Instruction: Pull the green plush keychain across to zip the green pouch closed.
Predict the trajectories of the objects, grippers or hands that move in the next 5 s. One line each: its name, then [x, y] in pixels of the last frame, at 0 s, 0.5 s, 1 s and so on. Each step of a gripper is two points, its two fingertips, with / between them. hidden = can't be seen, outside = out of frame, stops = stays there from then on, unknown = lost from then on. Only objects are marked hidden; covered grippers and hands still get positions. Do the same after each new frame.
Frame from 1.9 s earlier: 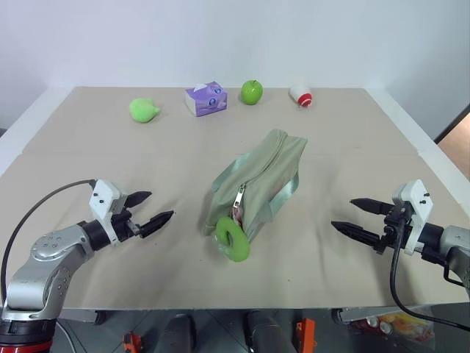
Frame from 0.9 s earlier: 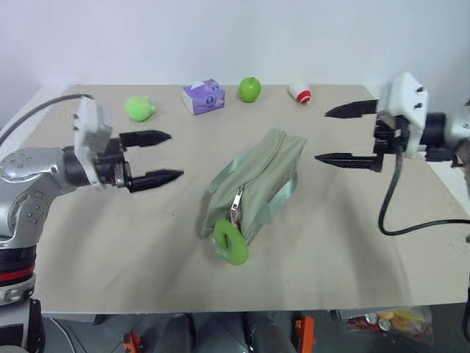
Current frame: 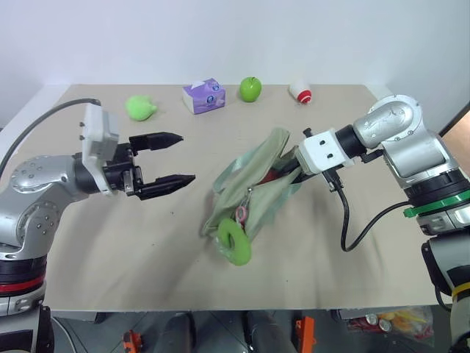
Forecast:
green zippered pouch: [253, 187] [251, 179] [267, 167] [248, 169] [263, 149] [256, 172] [254, 172] [251, 172] stops
green plush ring keychain: [234, 241] [228, 215] [190, 155] [177, 155] [197, 137] [189, 162] [185, 163] [182, 164] stops
left gripper: [184, 138]/[196, 176] [176, 129]/[192, 163] [183, 136]/[197, 170] [162, 154]/[177, 190] [154, 126]/[169, 162] [164, 122]/[178, 160] [163, 129]/[177, 164] [162, 136]/[176, 168] [160, 137]/[174, 165] [157, 139]/[172, 163] [149, 140]/[165, 160]
right gripper: [272, 168]/[278, 177] [275, 163]/[276, 172] [276, 154]/[276, 159] [260, 157]/[260, 162] [270, 140]/[271, 145] [260, 165]/[261, 169] [287, 154]/[287, 169] [313, 143]/[313, 168] [321, 144]/[318, 170] [311, 161]/[311, 164] [310, 163]/[310, 166]

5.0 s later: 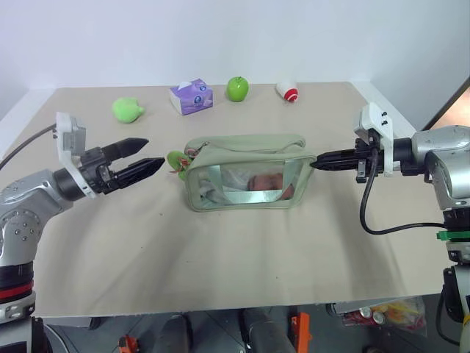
green zippered pouch: [248, 173] [246, 174] [246, 174] [245, 174] [245, 174] [245, 176] [245, 178] [245, 180] [243, 180] [241, 179] [238, 180]
green plush ring keychain: [179, 164] [178, 165] [178, 165] [177, 164] [191, 119] [223, 124] [242, 135] [262, 147] [237, 172] [230, 178] [250, 161]
left gripper: [149, 140]/[165, 160] [156, 167]/[173, 179] [165, 161]/[184, 172] [176, 161]/[182, 166] [190, 114]/[192, 118] [225, 113]/[225, 123] [250, 115]/[247, 136] [275, 117]/[269, 149] [249, 122]/[240, 171] [242, 125]/[234, 174] [266, 110]/[260, 160]
right gripper: [310, 163]/[310, 166] [310, 168]/[310, 171] [309, 170]/[309, 173] [309, 169]/[309, 172] [308, 169]/[308, 172] [307, 169]/[307, 172] [306, 170]/[306, 173] [305, 170]/[305, 173] [302, 167]/[302, 170] [298, 165]/[298, 168] [295, 165]/[295, 168]

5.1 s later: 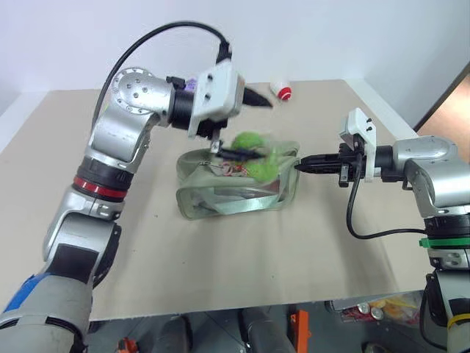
green zippered pouch: [237, 180] [236, 180] [235, 180] [235, 180] [236, 180] [237, 180] [243, 179] [248, 179] stops
green plush ring keychain: [256, 157] hidden hidden hidden hidden hidden hidden hidden hidden hidden [245, 185]
left gripper: [272, 106]/[266, 156] [228, 115]/[225, 161] [184, 124]/[184, 166] [181, 163]/[184, 200] [186, 177]/[188, 205] [189, 181]/[189, 189] [193, 185]/[193, 188] [197, 185]/[197, 188] stops
right gripper: [295, 165]/[295, 168] [293, 166]/[293, 169] [292, 166]/[292, 169] [291, 166]/[291, 169] [291, 166]/[291, 169] [293, 166]/[293, 169] [318, 112]/[315, 139] [286, 94]/[280, 129] [267, 113]/[265, 138] [256, 140]/[258, 160] [245, 165]/[249, 181]

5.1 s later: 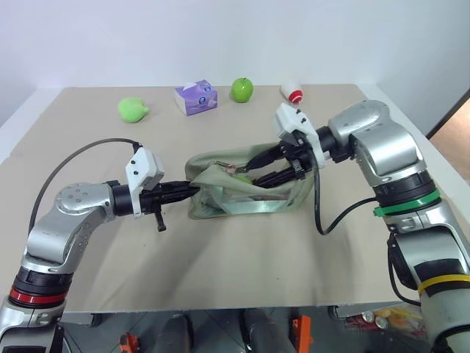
green zippered pouch: [250, 181] [250, 182] [249, 180] [252, 178] [260, 173] [261, 164] [262, 154] [264, 158] [266, 161] [268, 162] [272, 165]
green plush ring keychain: [245, 185] hidden hidden [257, 174] [269, 137] [278, 116] [287, 96] [300, 102] [314, 110] [329, 114] [341, 118]
left gripper: [200, 188]/[200, 190] [201, 188]/[201, 191] [201, 189]/[201, 192] [204, 189]/[204, 192] [213, 186]/[213, 189] [214, 185]/[214, 188] [215, 184]/[215, 187] [216, 186]/[216, 189] [218, 188]/[218, 191] stops
right gripper: [243, 169]/[248, 185] [230, 176]/[236, 192] [223, 175]/[228, 188] [236, 167]/[238, 171] [253, 126]/[253, 130] [261, 106]/[263, 110] [269, 85]/[272, 90] [286, 92]/[288, 97] [304, 99]/[306, 104] [321, 100]/[323, 105] [337, 114]/[339, 118]

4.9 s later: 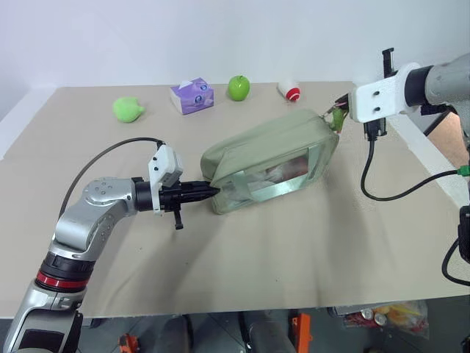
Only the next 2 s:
green zippered pouch: [269, 162] [281, 177] [272, 184] [267, 180] [264, 177]
green plush ring keychain: [341, 118] hidden hidden [333, 193] [333, 191]
left gripper: [220, 188]/[220, 191] [222, 191]/[222, 194] [217, 194]/[217, 197] [213, 179]/[213, 182] [210, 172]/[210, 175]
right gripper: [335, 101]/[336, 106] [347, 165]/[348, 168] [330, 194]/[331, 198] [325, 196]/[326, 199] [322, 194]/[323, 198]

